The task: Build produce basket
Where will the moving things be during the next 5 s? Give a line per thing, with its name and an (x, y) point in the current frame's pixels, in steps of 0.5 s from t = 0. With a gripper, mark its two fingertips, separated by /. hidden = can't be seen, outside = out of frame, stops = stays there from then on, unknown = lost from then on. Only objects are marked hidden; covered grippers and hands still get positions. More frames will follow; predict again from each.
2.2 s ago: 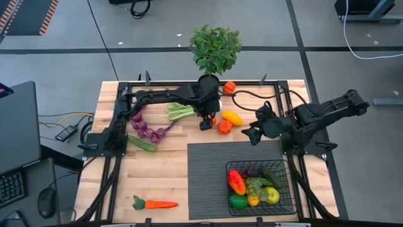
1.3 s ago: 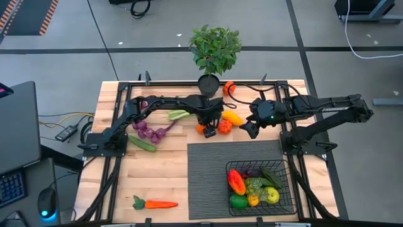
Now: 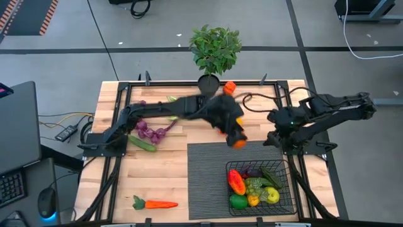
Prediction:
orange: (238, 141) (255, 173) (258, 175) (264, 178) stops
red ribbed tomato: (225, 127) (225, 127) (225, 127) (225, 127) hidden (225, 127) (227, 127) (235, 129) stops
robot's left gripper: (243, 132)/(246, 139) (261, 163)/(263, 173) (264, 160)/(270, 170) (252, 143)/(260, 151) (228, 126)/(237, 133) (217, 121)/(226, 128) (221, 124)/(229, 131) (222, 125)/(230, 132) (222, 125)/(230, 132) (219, 115)/(225, 123) (207, 98)/(212, 107)
robot's right gripper: (264, 145)/(269, 139) (282, 169)/(289, 163) (282, 180)/(286, 172) (278, 181)/(281, 171) (264, 166)/(269, 157) (257, 153)/(263, 146) (256, 153)/(263, 146) (257, 153)/(263, 146) (257, 141)/(265, 135) (245, 135)/(255, 130) (236, 130)/(249, 127)

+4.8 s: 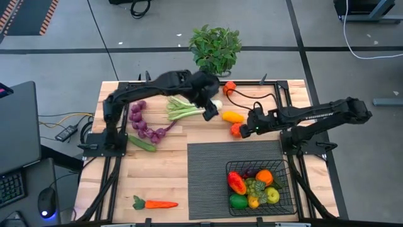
red ribbed tomato: (238, 130) (235, 130) (231, 133) (240, 139) (254, 156) (262, 170) (261, 174) (255, 175) (251, 176) stops
robot's left gripper: (212, 106)/(218, 114) (199, 93)/(205, 102) (190, 92)/(196, 100) (188, 93)/(194, 101) (193, 97)/(200, 104) (195, 115)/(203, 122) (194, 118)/(203, 125) (195, 118)/(204, 125) (174, 122)/(185, 130) (173, 120)/(180, 129) (175, 99)/(180, 106)
robot's right gripper: (241, 131)/(253, 127) (231, 130)/(244, 127) (227, 130)/(239, 127) (234, 145)/(242, 141) (256, 163)/(258, 153) (266, 179)/(263, 163) (262, 182)/(261, 166) (254, 187)/(254, 172) (250, 181)/(250, 167) (248, 176)/(250, 165) (238, 158)/(244, 151)

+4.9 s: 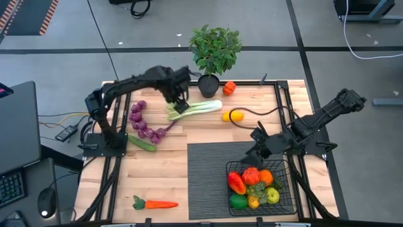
celery bunch: (193, 108) (193, 108) (193, 108) (193, 108) (196, 108) (196, 112) (199, 116) (210, 119) (216, 127) (224, 139) (231, 152)
robot's left gripper: (176, 103)/(182, 110) (184, 103)/(188, 110) (190, 101)/(191, 111) (192, 101)/(193, 111) (191, 106)/(192, 116) (188, 117)/(189, 119) (195, 117)/(195, 118) (202, 124)/(202, 124) (211, 134)/(211, 135) (221, 144)/(221, 145) (221, 141)/(222, 145)
robot's right gripper: (240, 162)/(246, 154) (235, 153)/(241, 146) (232, 149)/(238, 144) (232, 149)/(239, 146) (232, 150)/(238, 147) (232, 151)/(238, 147) (233, 151)/(238, 145) (234, 133)/(239, 128) (234, 117)/(241, 118) (229, 120)/(235, 121) (230, 131)/(232, 131)

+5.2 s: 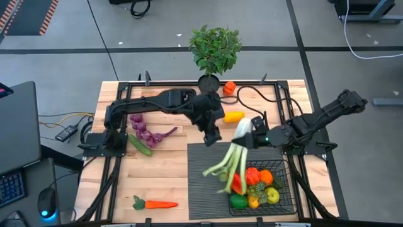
celery bunch: (234, 156) (251, 161) (268, 166) (266, 158) (275, 168) (281, 183) (279, 190) (278, 192) (280, 197) stops
robot's left gripper: (219, 134)/(221, 139) (210, 117)/(212, 121) (210, 119)/(212, 123) (208, 125)/(210, 129) (208, 123)/(211, 127) (209, 120)/(212, 125) (208, 121)/(210, 125) (205, 122)/(207, 126) (205, 120)/(208, 124) (193, 127)/(195, 132) (175, 154)/(176, 161)
robot's right gripper: (232, 140)/(233, 140) (250, 155)/(250, 154) (264, 166)/(263, 164) (254, 157)/(253, 153) (267, 173)/(265, 169) (277, 191)/(275, 188) (268, 199)/(266, 194) (269, 202)/(263, 189) (272, 204)/(267, 189) (268, 191)/(265, 176) (252, 170)/(255, 155)

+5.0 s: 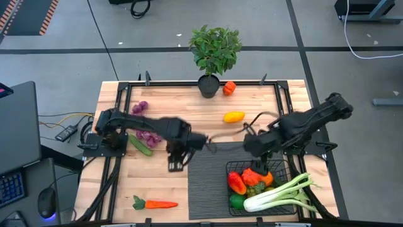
carrot with green leaves: (155, 204) (155, 204) (155, 204) (155, 204) (155, 204) (166, 202) (210, 175) (237, 160) (247, 172) (254, 184) (250, 193)
robot's left gripper: (175, 154)/(176, 161) (159, 183)/(159, 191) (155, 198)/(154, 206) (155, 201)/(155, 208) (154, 198)/(154, 210) (165, 201)/(165, 204) (207, 176)/(208, 178) (233, 159)/(234, 162) (255, 168)/(256, 171) (252, 177)/(255, 184) (236, 155)/(242, 164)
robot's right gripper: (252, 170)/(255, 155) (246, 169)/(249, 153) (235, 182)/(241, 168) (235, 188)/(242, 176) (235, 187)/(243, 176) (239, 187)/(247, 175) (256, 175)/(261, 162) (274, 165)/(277, 151) (284, 167)/(288, 155) (286, 170)/(290, 158) (283, 174)/(288, 161)

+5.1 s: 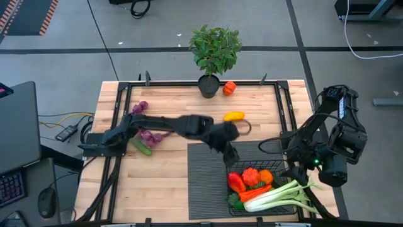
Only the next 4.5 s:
yellow mango: (234, 117) (234, 117) (234, 117) (234, 117) hidden (234, 117) (234, 117) (231, 118) (226, 120) (224, 119)
robot's left gripper: (231, 148)/(237, 157) (216, 129)/(219, 136) (214, 129)/(215, 136) (190, 135)/(191, 140) (186, 140)/(187, 144) (185, 137)/(187, 141) (185, 130)/(187, 133) (185, 126)/(187, 129) stops
robot's right gripper: (282, 174)/(287, 161) (265, 158)/(273, 147) (247, 143)/(256, 132) (237, 135)/(245, 123) (230, 133)/(234, 120) (231, 125)/(232, 112) (236, 126)/(236, 113) (236, 126)/(237, 114) (230, 127)/(231, 115) (227, 128)/(230, 116)

